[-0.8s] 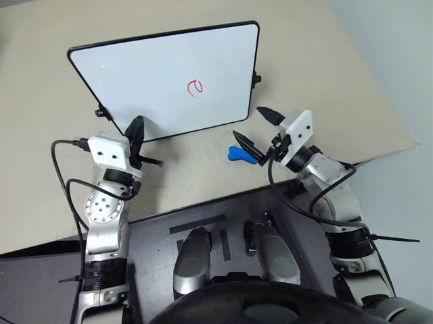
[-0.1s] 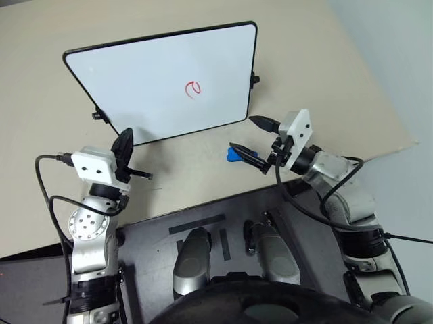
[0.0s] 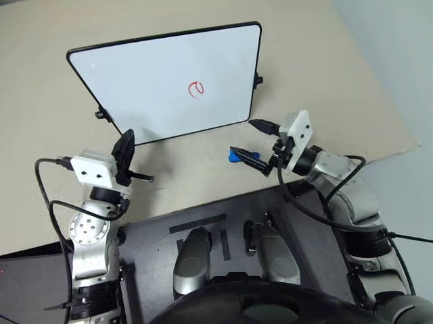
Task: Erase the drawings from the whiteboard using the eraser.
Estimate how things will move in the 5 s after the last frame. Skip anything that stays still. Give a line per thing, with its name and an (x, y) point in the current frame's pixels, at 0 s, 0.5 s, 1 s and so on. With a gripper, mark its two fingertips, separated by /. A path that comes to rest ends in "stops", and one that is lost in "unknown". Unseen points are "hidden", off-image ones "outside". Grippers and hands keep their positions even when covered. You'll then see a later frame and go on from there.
blue bone-shaped eraser: (244, 156) (244, 156) (244, 156) (244, 156) (244, 152) (233, 132) (215, 100) (204, 86) (199, 91) (193, 87) (191, 94)
left gripper: (130, 129)/(133, 131) (140, 130)/(143, 132) (143, 135)/(146, 137) (145, 140)/(148, 142) (146, 139)/(149, 141) (148, 133)/(151, 135) (151, 126)/(154, 128) (151, 127)/(154, 129) (152, 124)/(155, 126) stops
right gripper: (248, 121)/(230, 146) (252, 144)/(239, 171) (249, 141)/(238, 167) (244, 142)/(236, 163) (241, 146)/(237, 157) (229, 127)/(227, 135) (210, 94)/(209, 103) (199, 79)/(198, 90) (194, 83)/(193, 94) (189, 79)/(188, 92) (187, 87)/(188, 99)

